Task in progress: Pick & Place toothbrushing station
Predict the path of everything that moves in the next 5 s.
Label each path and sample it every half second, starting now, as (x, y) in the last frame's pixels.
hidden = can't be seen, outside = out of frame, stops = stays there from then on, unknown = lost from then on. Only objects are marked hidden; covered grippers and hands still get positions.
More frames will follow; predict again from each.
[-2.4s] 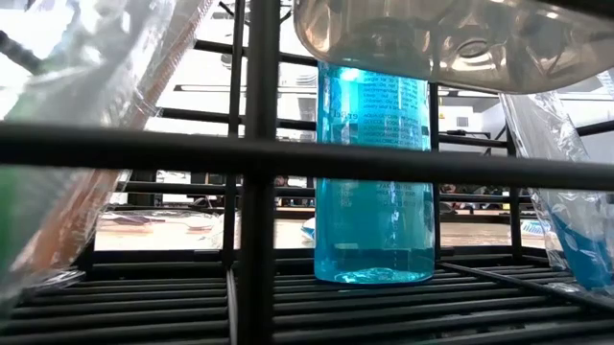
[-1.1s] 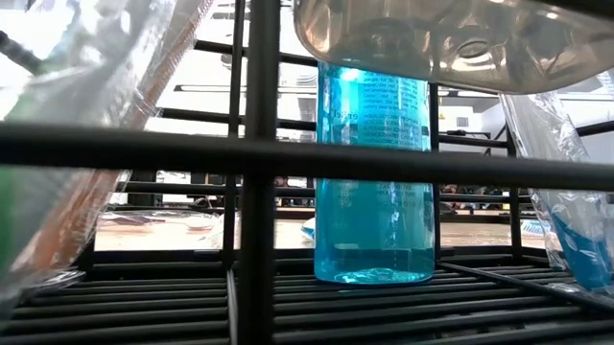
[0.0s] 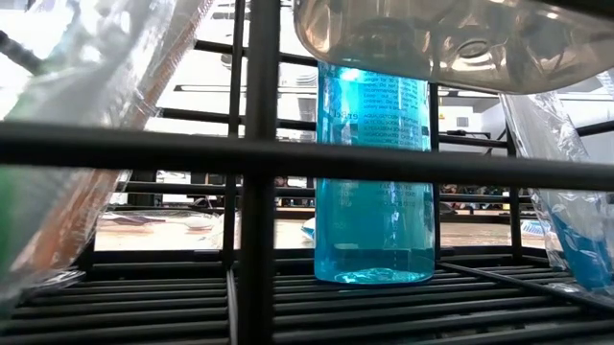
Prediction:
wrapped green toothbrush: hidden hidden hidden hidden hidden (24, 19) (36, 45) (47, 81) (55, 112) (64, 140) (75, 147)

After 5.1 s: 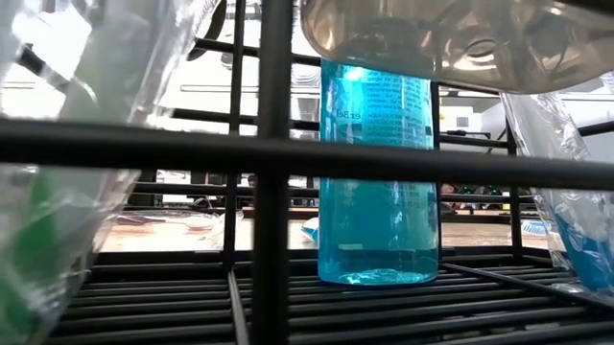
black wire caddy: (312, 172) (316, 172) (310, 172) (264, 182) stops
wrapped green toothbrush: (77, 149) (67, 149) (69, 149) (67, 158) (53, 158) stops
blue mouthwash bottle: (377, 149) (383, 148) (379, 149) (235, 144) stops
clear plastic bottle: (461, 39) (468, 38) (460, 39) (353, 58) stops

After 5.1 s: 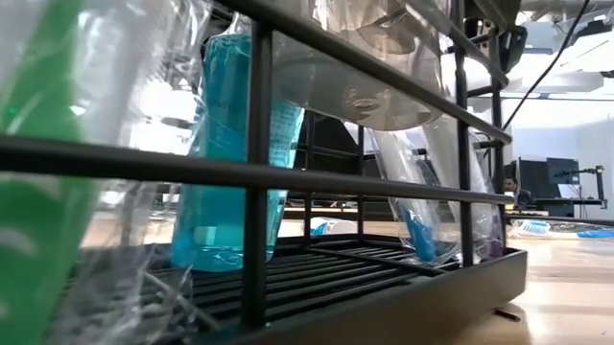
black wire caddy: (268, 182) (291, 179) (307, 177) stops
wrapped green toothbrush: (52, 158) (46, 158) (39, 158) (31, 158) (28, 158) (30, 158) stops
blue mouthwash bottle: (240, 146) (272, 142) (294, 140) (299, 137) (302, 135) (300, 137) stops
clear plastic bottle: (358, 58) (389, 54) (411, 51) (421, 47) (427, 46) (422, 47) (417, 48) stops

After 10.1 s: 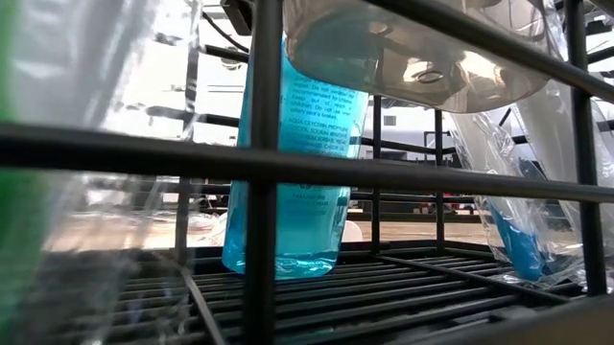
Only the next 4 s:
wrapped blue toothbrush: hidden hidden (433, 105) (438, 161) stops

